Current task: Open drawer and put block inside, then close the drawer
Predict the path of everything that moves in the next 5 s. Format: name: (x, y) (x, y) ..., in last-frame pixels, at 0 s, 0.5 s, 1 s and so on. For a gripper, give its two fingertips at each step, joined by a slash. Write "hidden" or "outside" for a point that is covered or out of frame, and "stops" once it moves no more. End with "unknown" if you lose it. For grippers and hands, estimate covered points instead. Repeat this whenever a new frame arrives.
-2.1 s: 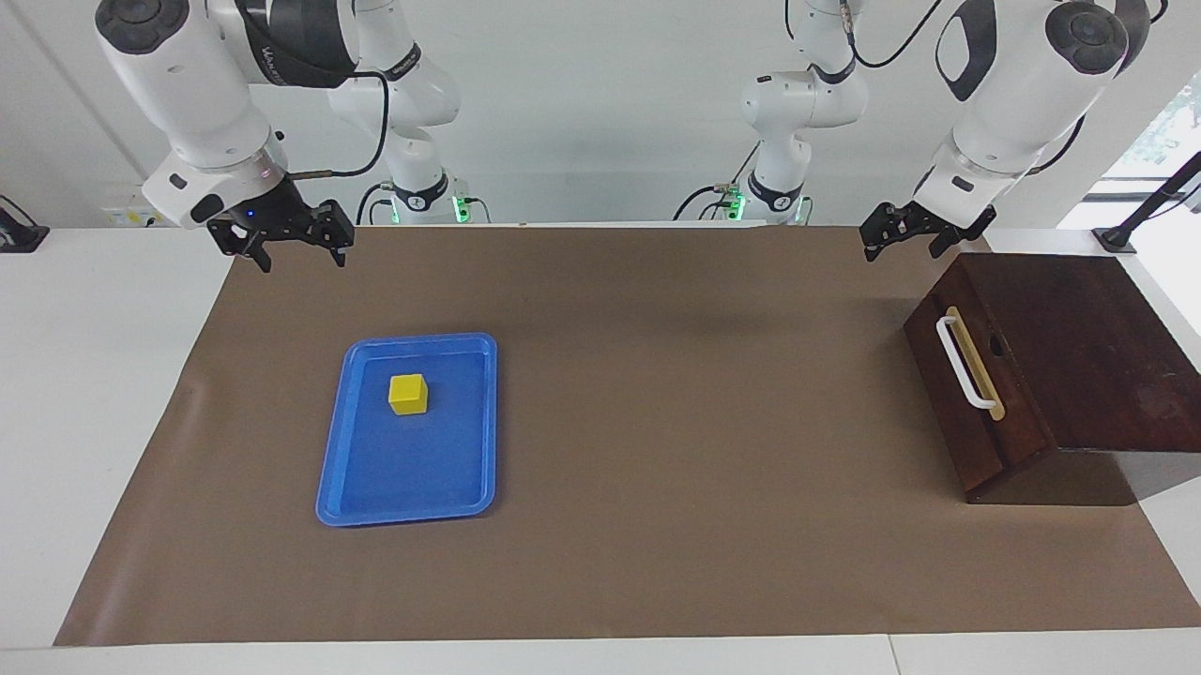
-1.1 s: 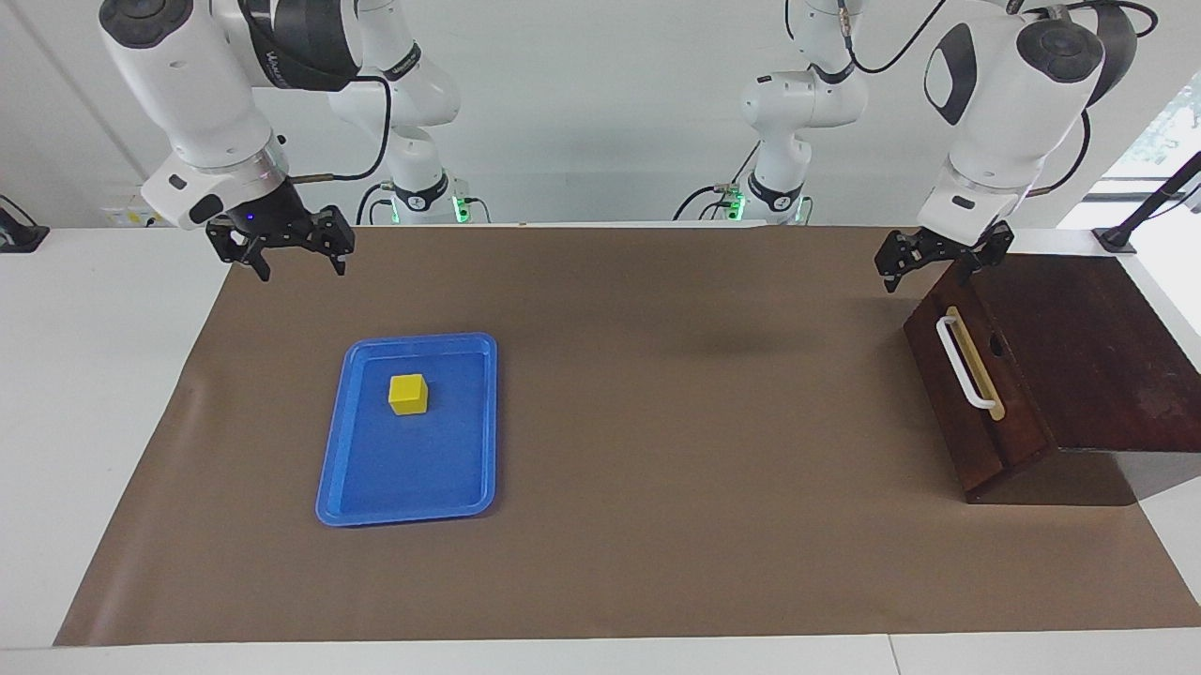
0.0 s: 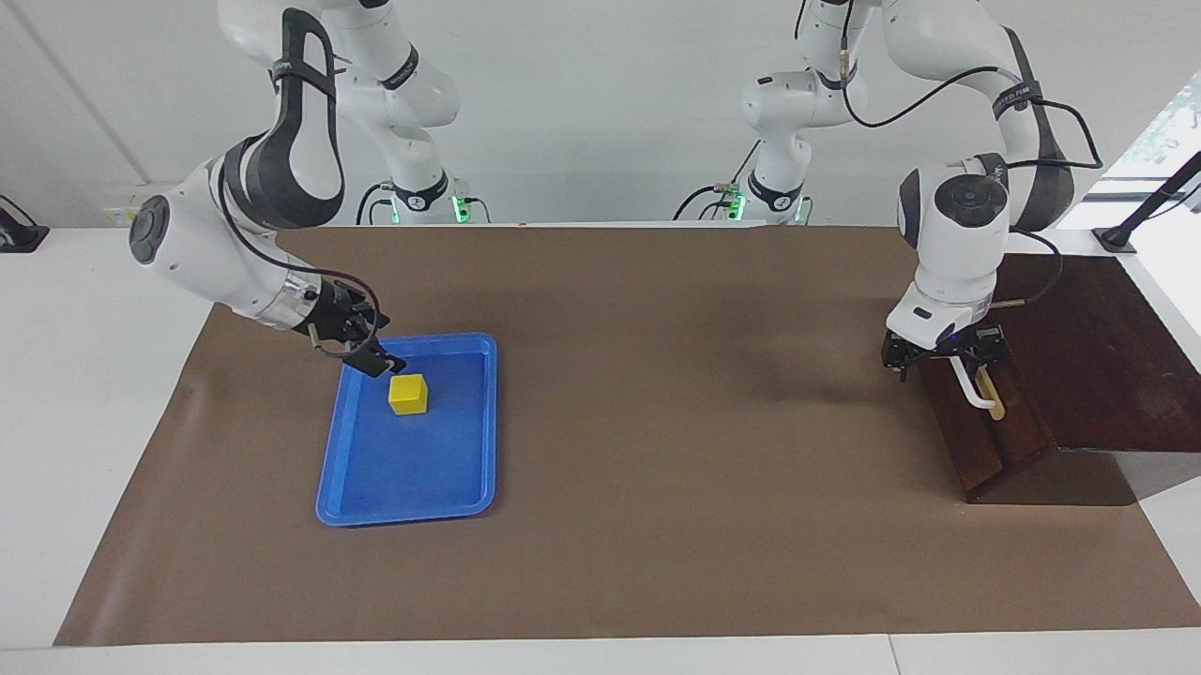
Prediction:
yellow block: (407, 394) (407, 394) (407, 394) (407, 394) (407, 394) (407, 394) (409, 393) (427, 389) (489, 372) (564, 355) (624, 342)
wooden drawer with white handle: (1042, 367) (1042, 367) (1042, 367) (1042, 367) (986, 367) (951, 367) stops
robot's left gripper: (906, 378)/(969, 375) (906, 380)/(969, 377) (912, 382)/(975, 379) (910, 382)/(973, 380) (853, 388)/(913, 383) (812, 383)/(870, 378) (799, 380)/(856, 376) (797, 366)/(853, 350) (784, 364)/(811, 325) (774, 366)/(766, 317) (700, 374)/(684, 329)
robot's right gripper: (386, 326)/(401, 367) (393, 349)/(397, 396) (392, 364)/(394, 411) (393, 371)/(395, 417) (396, 371)/(399, 416) (397, 372)/(400, 416) (403, 379)/(405, 411) (412, 382)/(414, 408) (453, 373)/(457, 401) (563, 342)/(571, 370) (621, 326)/(629, 354)

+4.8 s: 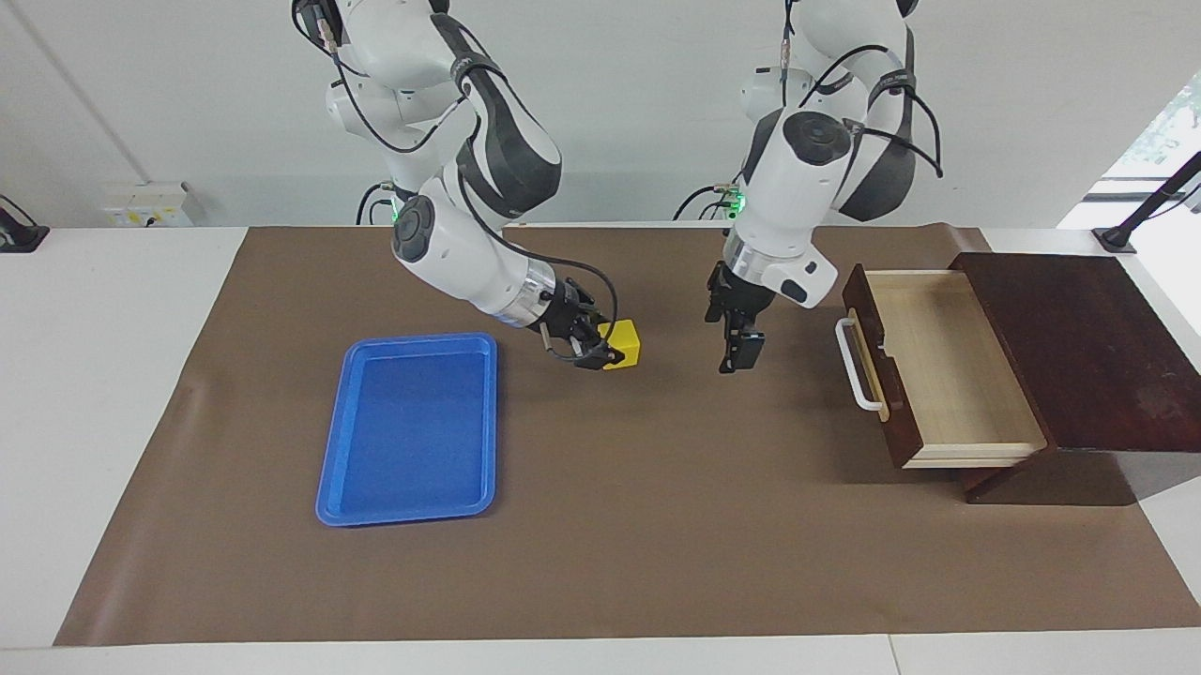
yellow block: (619, 343) (632, 341) (640, 339) (639, 339) (638, 339) (641, 340) (719, 332) (902, 313) (936, 331) (908, 341) (906, 341)
robot's left gripper: (725, 371)/(710, 324) (683, 374)/(667, 330) (672, 373)/(655, 329) (659, 370)/(644, 327) (654, 366)/(645, 340) (654, 366)/(645, 340) (713, 366)/(702, 338) (928, 337)/(912, 309) (950, 355)/(934, 328) (930, 360)/(913, 327) (886, 355)/(875, 309)
robot's right gripper: (611, 331)/(620, 358) (625, 329)/(630, 358) (632, 326)/(637, 355) (632, 326)/(637, 355) (631, 327)/(636, 355) (628, 320)/(634, 361) (614, 320)/(619, 371) (500, 320)/(520, 362) (370, 299)/(416, 319) (290, 280)/(354, 278) (266, 274)/(335, 270)

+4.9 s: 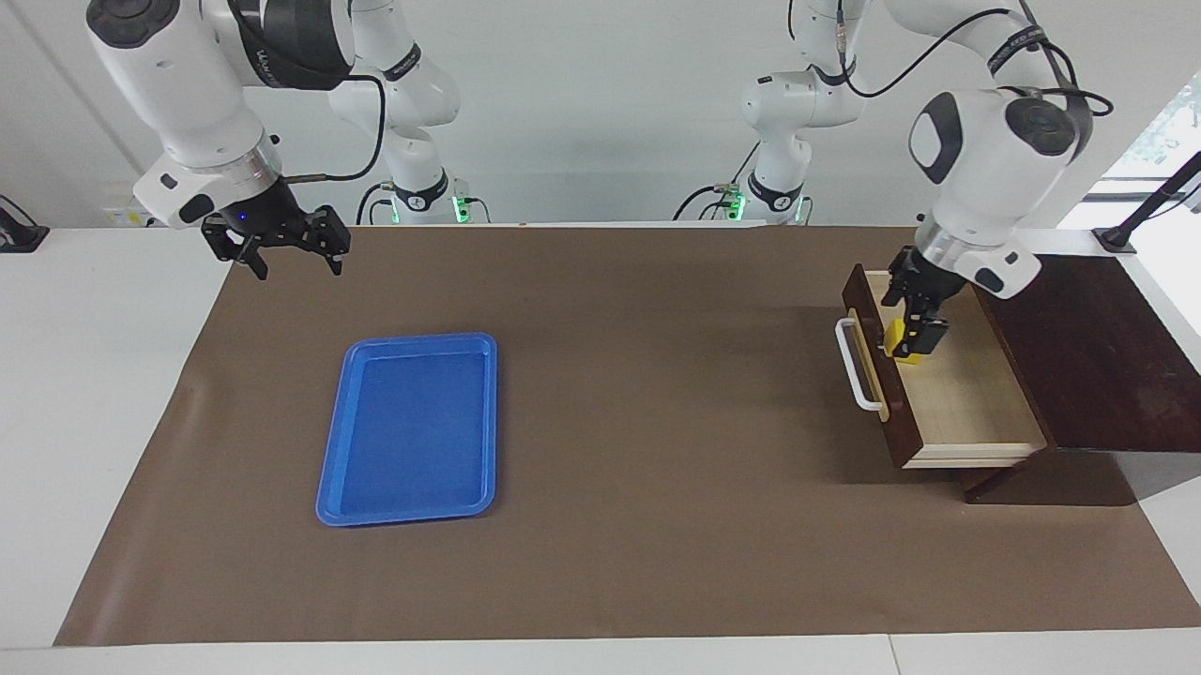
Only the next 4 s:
wooden drawer with white handle: (944, 367) (949, 366) (998, 367) (1036, 367) stops
robot's left gripper: (904, 354)/(892, 307) (869, 372)/(860, 326) (934, 372)/(917, 326) (982, 367)/(965, 321) (956, 344)/(957, 299) (888, 298)/(930, 270) (868, 281)/(921, 266) (863, 277)/(918, 264) (871, 272)/(928, 264)

